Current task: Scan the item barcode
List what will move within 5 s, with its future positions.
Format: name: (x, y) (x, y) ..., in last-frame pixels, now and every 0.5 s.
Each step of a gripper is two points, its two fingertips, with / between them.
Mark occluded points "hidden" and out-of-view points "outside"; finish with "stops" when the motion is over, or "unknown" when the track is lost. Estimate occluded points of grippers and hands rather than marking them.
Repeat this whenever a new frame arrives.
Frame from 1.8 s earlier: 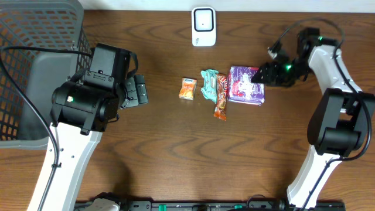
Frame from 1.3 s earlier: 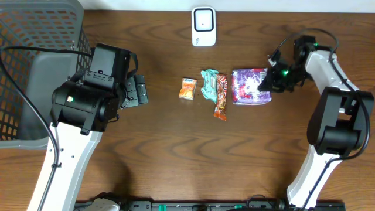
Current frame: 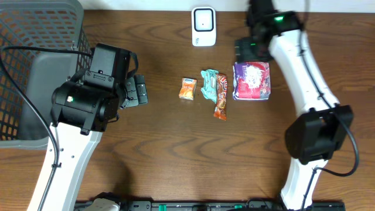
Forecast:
purple and red packet: (251, 81) (251, 81) (246, 81) (233, 27) (261, 30) (298, 46) (328, 60) (331, 62) (337, 60) (341, 60) (345, 59)
robot's right gripper: (237, 57)/(263, 54) (264, 77)/(281, 80) (253, 86)/(253, 86) (245, 30)/(245, 30) (216, 20)/(216, 20) (303, 36)/(303, 36) (349, 41)/(354, 58) (309, 54)/(310, 55) (310, 64)/(310, 64) (333, 61)/(335, 64) (274, 54)/(285, 61)

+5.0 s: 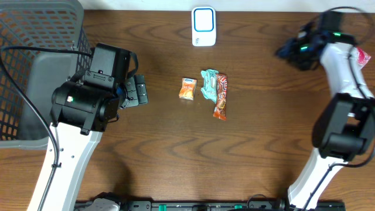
red-orange candy bar: (221, 97) (221, 97) (224, 90) (229, 80) (233, 72) hidden hidden (331, 72) (326, 87) (324, 94) (324, 94)
robot's right gripper: (274, 54)/(285, 61) (218, 88)/(233, 89) (221, 95)/(221, 95) (233, 65)/(233, 65) (228, 57)/(228, 57) (210, 10)/(210, 10) (244, 17)/(244, 17) (340, 54)/(348, 57) (309, 45)/(323, 56) (230, 62)/(244, 66) (197, 76)/(213, 74)

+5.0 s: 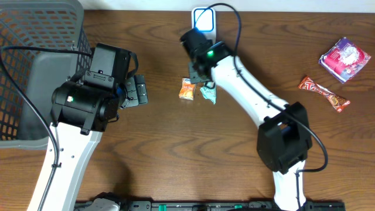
teal packet: (210, 86) (210, 86) (216, 88) (225, 89) (234, 90) (238, 90) (237, 91) (250, 88) (258, 86) stops
robot's right gripper: (197, 76)/(213, 74) (201, 89)/(216, 86) (213, 87)/(214, 87) (211, 81)/(211, 81) (236, 87)/(242, 91) (239, 75)/(254, 78) (235, 88)/(242, 90) (248, 81)/(248, 81) (236, 87)/(239, 87) (250, 70)/(268, 71) (250, 84)/(263, 86)

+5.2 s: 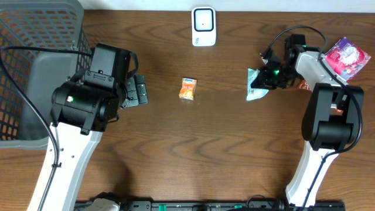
teal packet: (257, 84) (263, 84) (241, 92) (237, 94) (232, 83) (217, 31) (219, 28) (295, 61) (315, 67) (316, 65) (317, 64)
small orange packet: (187, 89) (187, 89) (187, 89) (187, 89) (187, 89) (187, 89) (187, 89) (187, 89) (187, 89) (187, 89) (194, 84)
robot's right gripper: (254, 86)/(254, 86) (264, 82)/(265, 82) (219, 94)/(237, 87) (230, 84)/(246, 79) (236, 93)/(236, 93) (212, 26)/(213, 26) (209, 25)/(210, 25) (301, 51)/(307, 51) (289, 55)/(304, 60) (214, 65)/(223, 66) (187, 92)/(196, 94)

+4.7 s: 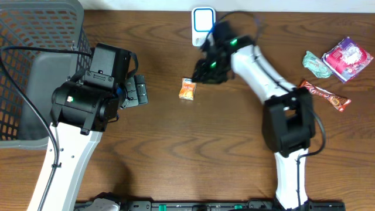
small orange packet: (187, 89) (198, 81) (208, 73) (216, 47) (223, 23) hidden hidden hidden hidden hidden (316, 45)
robot's right gripper: (193, 81)/(203, 82) (190, 93)/(190, 93) (203, 78)/(203, 78) (214, 83)/(214, 83) (222, 19)/(222, 19) (216, 15)/(216, 15) (215, 13)/(215, 13) (210, 15)/(210, 15) (297, 42)/(297, 42) (303, 51)/(333, 50) (317, 35)/(355, 46)

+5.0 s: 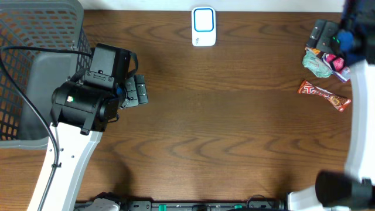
robot's right gripper: (317, 35)/(354, 45) (288, 91)/(326, 100) (287, 131)/(325, 138) (287, 131)/(325, 139) (287, 128)/(325, 135) (273, 124)/(307, 125) (275, 130)/(309, 130) (275, 121)/(309, 120) (275, 116)/(307, 116) (272, 119)/(304, 119) (274, 119)/(306, 119)

